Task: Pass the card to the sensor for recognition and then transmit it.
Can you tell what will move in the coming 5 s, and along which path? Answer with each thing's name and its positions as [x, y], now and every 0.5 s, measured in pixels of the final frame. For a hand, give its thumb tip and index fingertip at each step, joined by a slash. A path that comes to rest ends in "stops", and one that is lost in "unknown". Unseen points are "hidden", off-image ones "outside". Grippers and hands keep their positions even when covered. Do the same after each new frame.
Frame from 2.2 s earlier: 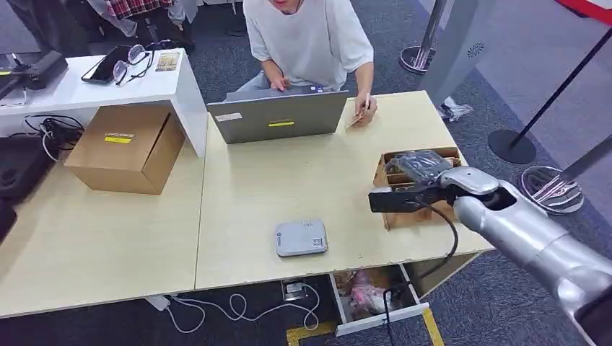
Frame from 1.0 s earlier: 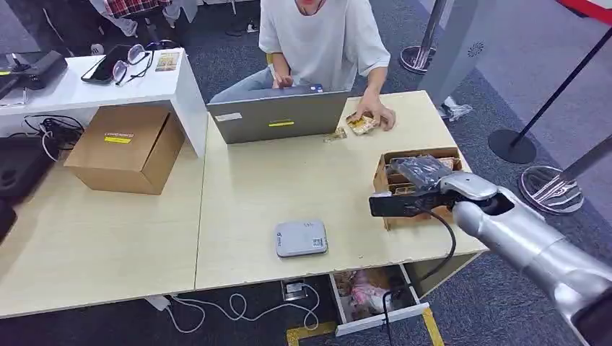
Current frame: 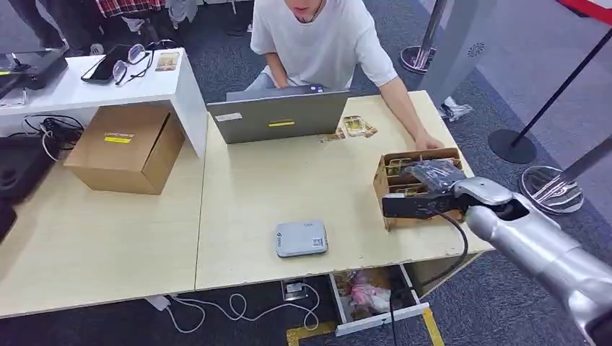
five-fingered robot hand: [410, 188]/[402, 173] [412, 189]/[403, 175] [418, 191]/[408, 177] [416, 192]/[406, 177] [412, 195]/[402, 181] [408, 197]/[399, 183] [405, 198]/[395, 183] [401, 198]/[391, 185] [399, 199]/[391, 186] [400, 199]/[394, 187] [401, 200]/[397, 189]
human hand on the left: [292, 88]/[287, 95] [292, 89]/[287, 95] [292, 89]/[287, 96] [292, 89]/[287, 96] [292, 89]/[287, 96] [291, 88]/[286, 95] [288, 87]/[284, 95] [280, 86]/[281, 94] [269, 85]/[280, 93] stops
human hand on the right: [419, 151]/[432, 152] [418, 151]/[432, 152] [417, 151]/[431, 151] [417, 151]/[431, 151] [432, 147]/[447, 147] [401, 125]/[413, 122] [394, 124]/[403, 121] stops

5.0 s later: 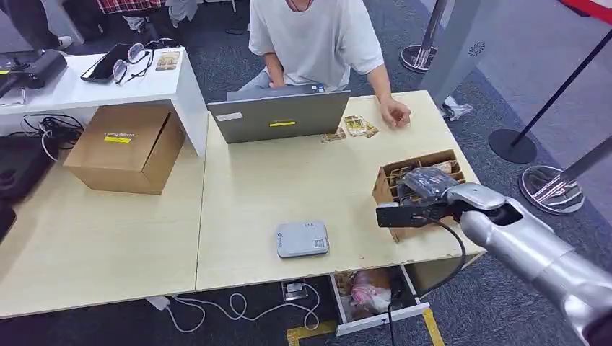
five-fingered robot hand: [401, 200]/[397, 189] [399, 199]/[394, 187] [397, 194]/[393, 183] [394, 177]/[390, 167] [400, 137]/[398, 124] [381, 94]/[379, 79] [358, 90]/[355, 77] [335, 86]/[332, 75] [328, 95]/[323, 70] [321, 104]/[313, 66] [316, 111]/[306, 63]
human hand on the left: [273, 86]/[281, 94] [272, 86]/[281, 94] [272, 86]/[281, 94] [273, 86]/[281, 94] [285, 81]/[279, 90] [294, 84]/[289, 93] stops
human hand on the right: [395, 126]/[403, 124] [394, 126]/[402, 124] [394, 125]/[402, 123] [396, 105]/[409, 97] [390, 50]/[396, 75] [383, 55]/[372, 93] [365, 55]/[346, 96] [347, 54]/[320, 98] [344, 56]/[322, 95] [341, 58]/[324, 91] [338, 59]/[325, 88]

